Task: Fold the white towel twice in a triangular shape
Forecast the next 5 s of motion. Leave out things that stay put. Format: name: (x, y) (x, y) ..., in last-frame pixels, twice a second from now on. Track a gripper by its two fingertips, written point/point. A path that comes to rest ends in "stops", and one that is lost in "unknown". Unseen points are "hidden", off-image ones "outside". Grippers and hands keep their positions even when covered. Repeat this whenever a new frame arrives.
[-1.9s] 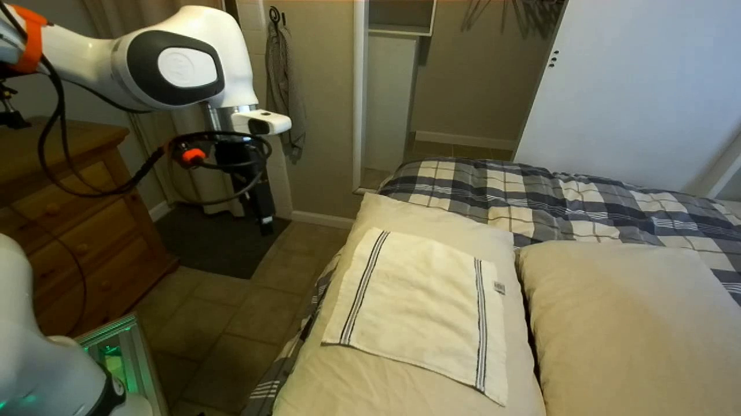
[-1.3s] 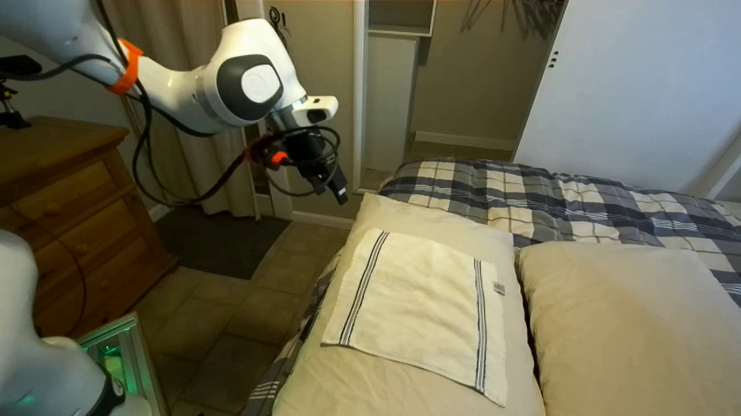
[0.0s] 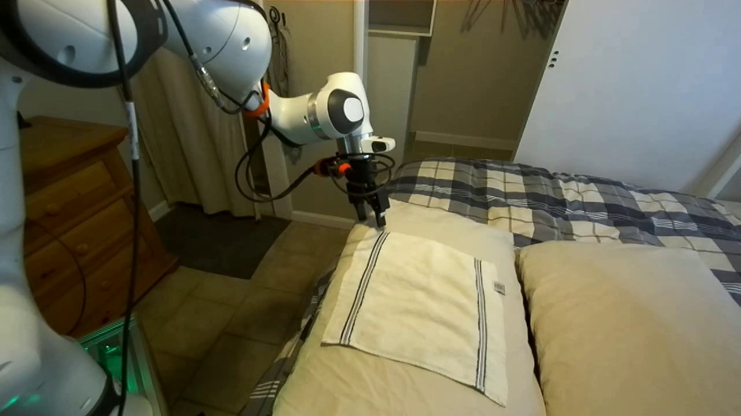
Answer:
white towel with dark stripes: (421, 307) (421, 307) (421, 307) (421, 307) (421, 307) (421, 307) (424, 311) (428, 316) (431, 320) (432, 323) (434, 325)
gripper: (383, 226)/(365, 220) (385, 230)/(368, 225) (381, 238)/(369, 233) (384, 240)/(380, 238) (391, 239)/(389, 238) (390, 240)/(388, 239) (404, 252)/(402, 252) (449, 275)/(447, 274) (461, 306)/(458, 304) (474, 318)/(472, 316) (484, 339)/(481, 337)

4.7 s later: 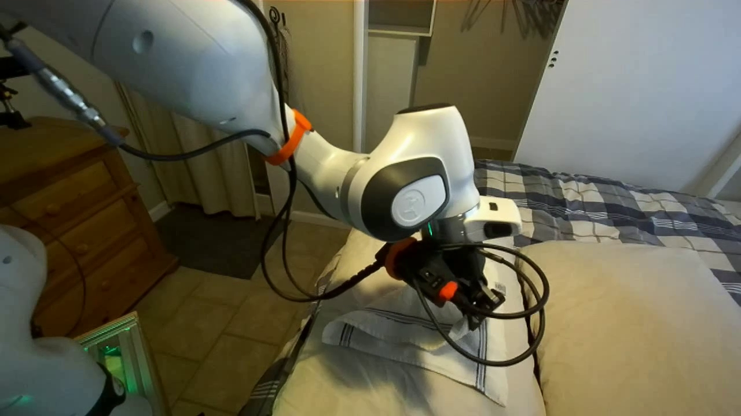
white towel with dark stripes: (433, 325) (435, 326) (439, 327) (440, 328) (440, 328) (440, 328) (440, 328) (440, 328) (440, 328) (443, 326) (457, 326)
gripper: (477, 326)/(475, 324) (489, 338)/(486, 336) (505, 341)/(501, 339) (517, 346)/(498, 335) (533, 345)/(488, 319) (473, 328)/(435, 295) (400, 329)/(378, 293) (362, 350)/(350, 312) (364, 347)/(358, 323) (370, 329)/(369, 326) (415, 304)/(414, 302)

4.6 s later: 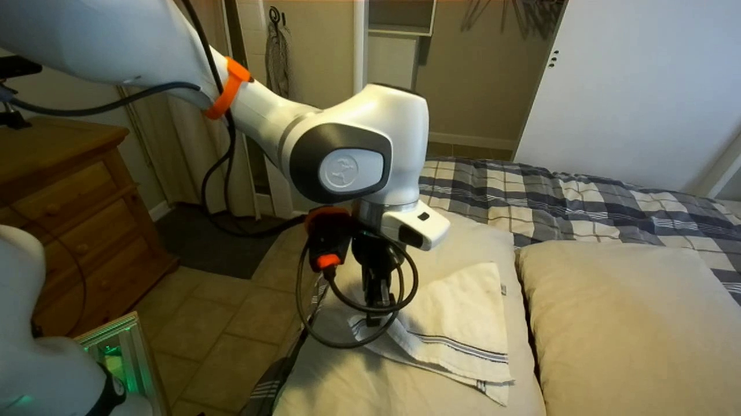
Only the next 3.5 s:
white towel with dark stripes: (445, 326) (460, 326) (471, 327) (479, 323) (486, 320) stops
gripper: (375, 326)/(374, 324) (426, 298)/(425, 296) (472, 286)/(471, 284) (495, 270)/(493, 269) (501, 261)/(495, 256) (514, 264)/(493, 243) (510, 254)/(480, 225) (484, 233)/(459, 208)

